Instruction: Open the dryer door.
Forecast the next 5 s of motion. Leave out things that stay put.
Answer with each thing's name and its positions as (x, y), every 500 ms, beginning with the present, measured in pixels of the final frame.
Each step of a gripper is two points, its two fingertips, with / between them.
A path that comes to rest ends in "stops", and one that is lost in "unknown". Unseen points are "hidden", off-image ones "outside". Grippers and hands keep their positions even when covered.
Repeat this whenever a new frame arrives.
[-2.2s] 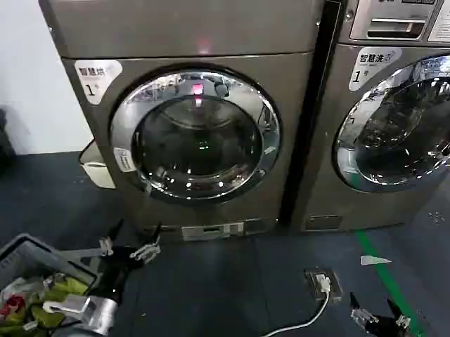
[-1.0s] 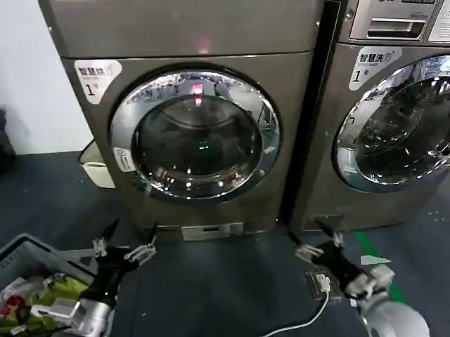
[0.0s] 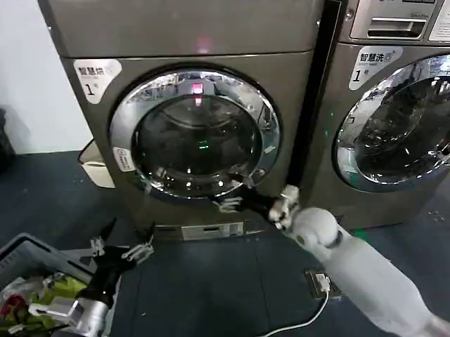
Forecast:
round chrome-rimmed glass dryer door: (195, 136) (195, 136) (195, 136) (195, 136) (195, 136) (195, 136) (195, 136) (193, 138) (192, 142) (192, 150) (194, 163)
left gripper: (115, 218)/(154, 222) (113, 218)/(152, 222) (111, 218)/(150, 223) (111, 217)/(150, 223) (110, 217)/(150, 223) (110, 216)/(149, 221) (110, 215)/(149, 220) (99, 216)/(139, 221) (73, 215)/(113, 218) (47, 209)/(87, 212) (50, 197)/(86, 205)
right gripper: (207, 197)/(229, 173) (175, 192)/(193, 168) (144, 186)/(158, 163) (130, 184)/(144, 162) (121, 183)/(136, 161) (117, 183)/(132, 161) (114, 184)/(129, 161) (112, 192)/(128, 167) (115, 205)/(130, 175) (121, 229)/(132, 193) (135, 262)/(135, 218)

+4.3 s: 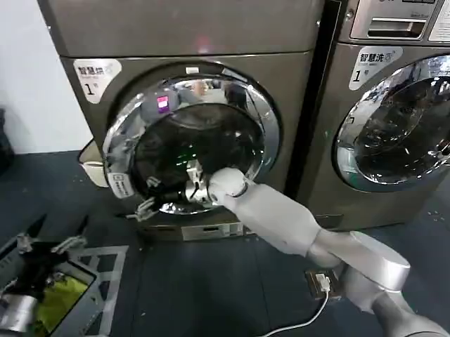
round chrome-rimmed glass dryer door: (191, 145) (193, 158) (196, 170) (213, 182) (235, 194) (256, 205) (276, 208) (301, 210) (327, 208) (348, 204) (361, 195)
left gripper: (46, 214)/(88, 215) (49, 202)/(87, 208) (52, 189)/(85, 200) (91, 193)/(122, 212) (141, 200)/(167, 229) (189, 207)/(212, 244) (226, 209)/(247, 248) (252, 208)/(274, 248) (277, 205)/(302, 245) (304, 201)/(328, 242) (324, 193)/(347, 233)
right gripper: (115, 216)/(131, 183) (129, 248)/(134, 208) (143, 281)/(137, 232) (192, 274)/(189, 252) (249, 257)/(254, 271) (312, 234)/(322, 274) (404, 207)/(395, 234) outside outside outside outside

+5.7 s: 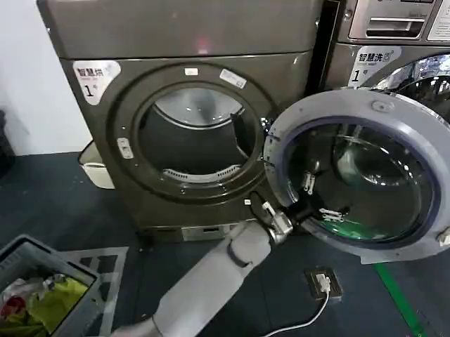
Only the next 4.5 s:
round chrome-rimmed glass dryer door: (366, 176) (365, 170) (364, 164) (364, 159) stops
left gripper: (328, 171)/(352, 207) (308, 172)/(333, 208) (288, 174)/(315, 209) (267, 176)/(296, 211) (197, 190)/(219, 216) (138, 212)/(162, 231) (82, 233)/(111, 241) (46, 257)/(74, 265) (48, 271)/(69, 288) (48, 275)/(69, 288)

